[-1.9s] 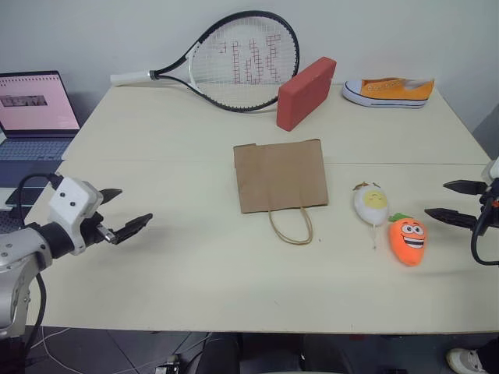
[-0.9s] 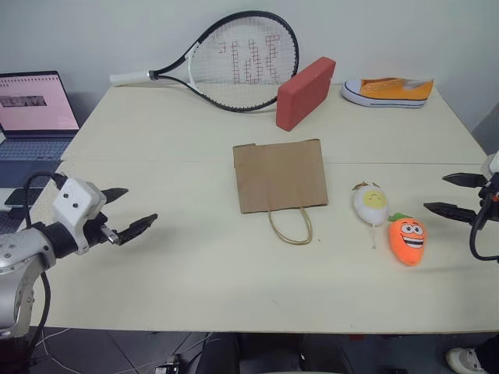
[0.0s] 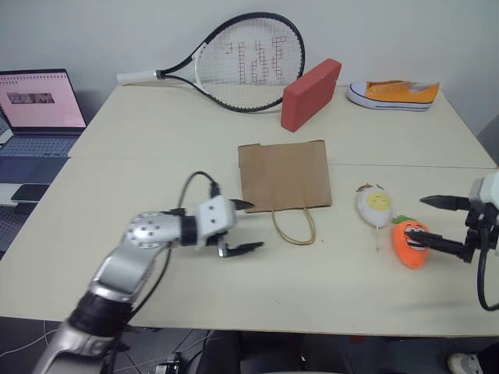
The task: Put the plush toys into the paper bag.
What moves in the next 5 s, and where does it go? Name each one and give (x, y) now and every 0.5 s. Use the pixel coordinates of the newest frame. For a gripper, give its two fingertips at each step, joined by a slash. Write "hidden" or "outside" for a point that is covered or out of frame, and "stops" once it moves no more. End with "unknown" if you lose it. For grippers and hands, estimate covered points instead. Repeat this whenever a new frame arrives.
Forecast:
left gripper: (255, 205)/(264, 243) (287, 212)/(292, 249) (296, 217)/(300, 241) (303, 224)/(305, 233) (313, 215)/(315, 219) (319, 198)/(320, 203) (320, 190)/(321, 196) (304, 143)/(306, 147) (305, 94)/(306, 98) (308, 110)/(310, 114) (311, 154)/(312, 158)
right gripper: (419, 200)/(404, 233) (394, 231)/(378, 266) (393, 234)/(377, 269) (392, 236)/(375, 270) (381, 232)/(363, 265) (326, 224)/(321, 234) (296, 209)/(294, 213) (296, 206)/(294, 210) (296, 206)/(293, 210) (295, 205)/(292, 208) (313, 202)/(307, 210)

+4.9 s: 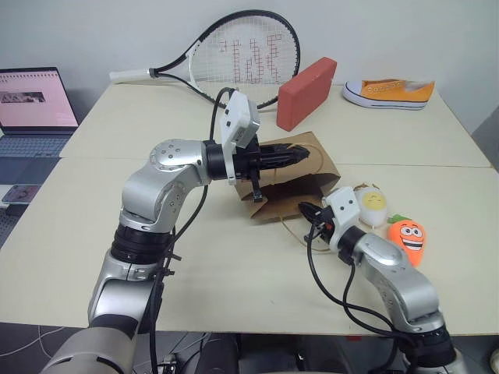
brown paper bag: (287, 176) (290, 181) (290, 181) (289, 181) (291, 181) stops
white egg plush toy: (370, 206) (373, 206) (373, 207) (373, 208) (340, 205) (313, 196) (307, 190) stops
orange carrot plush toy: (406, 241) (409, 243) (409, 243) (409, 243) (410, 243) (410, 243) (410, 243) (410, 243) (410, 243) (411, 242) (398, 234)
left gripper: (309, 150)/(310, 154) (322, 167)/(323, 171) (323, 169)/(324, 173) (321, 168)/(322, 171) (323, 166)/(324, 169) (326, 166)/(327, 169) (326, 168)/(327, 171) (327, 169)/(328, 172) (329, 171)/(330, 174) (329, 173)/(329, 176) (326, 175)/(327, 178)
right gripper: (301, 203)/(299, 206) (361, 201)/(341, 225) (375, 203)/(358, 223) (378, 205)/(370, 217) (347, 202)/(342, 210) (317, 192)/(312, 199) (313, 183)/(299, 194) (344, 191)/(316, 207) (408, 217)/(379, 236) (430, 234)/(409, 247) (411, 230)/(402, 237)

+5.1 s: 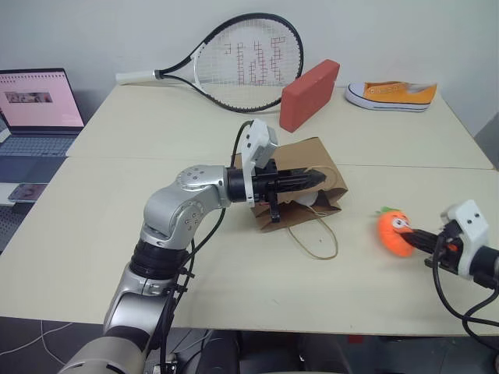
brown paper bag: (292, 184) (293, 182) (292, 181) (292, 181) (292, 182) (290, 183) (289, 183) (298, 169) (314, 169) (319, 183) (321, 191)
white egg plush toy: (304, 193) (306, 192) hidden hidden hidden (304, 193) (304, 193) (315, 179) (330, 177) hidden hidden
orange carrot plush toy: (395, 232) (311, 212) (290, 203) (278, 196) (278, 196) (277, 196) (277, 196) (284, 185) (295, 184) hidden hidden
left gripper: (325, 175)/(326, 178) (327, 161)/(328, 164) (330, 162)/(331, 165) (331, 163)/(332, 166) (328, 163)/(329, 166) (325, 165)/(325, 168) (322, 165)/(323, 168) (310, 139)/(310, 143) (306, 118)/(307, 122) (318, 110)/(318, 114) (316, 115)/(323, 128)
right gripper: (407, 228)/(400, 235) (321, 205)/(315, 214) (299, 196)/(293, 204) (293, 187)/(277, 202) (315, 194)/(289, 219) (343, 222)/(330, 250) (329, 229)/(325, 237) (349, 205)/(346, 209) (376, 180)/(373, 184) (380, 172)/(377, 176) (379, 169)/(369, 182)

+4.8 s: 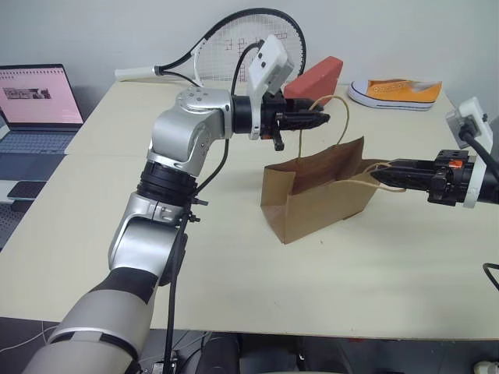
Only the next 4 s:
brown paper bag: (321, 191) (322, 190) (322, 190) (323, 189) (324, 190) (327, 192) (329, 192) (325, 197) (321, 205)
left gripper: (324, 107)/(330, 118) (304, 126)/(314, 142) (285, 146)/(297, 167) (270, 164)/(285, 190) (280, 176)/(293, 205) (293, 182)/(309, 208) (303, 186)/(311, 195) (298, 187)/(300, 191) (290, 191)/(292, 195)
right gripper: (380, 166)/(370, 174) (378, 173)/(368, 194) (376, 180)/(366, 215) (373, 187)/(363, 231) (371, 190)/(360, 233) (372, 194)/(361, 237) (371, 194)/(357, 240) (385, 192)/(368, 236) (404, 194)/(386, 237)

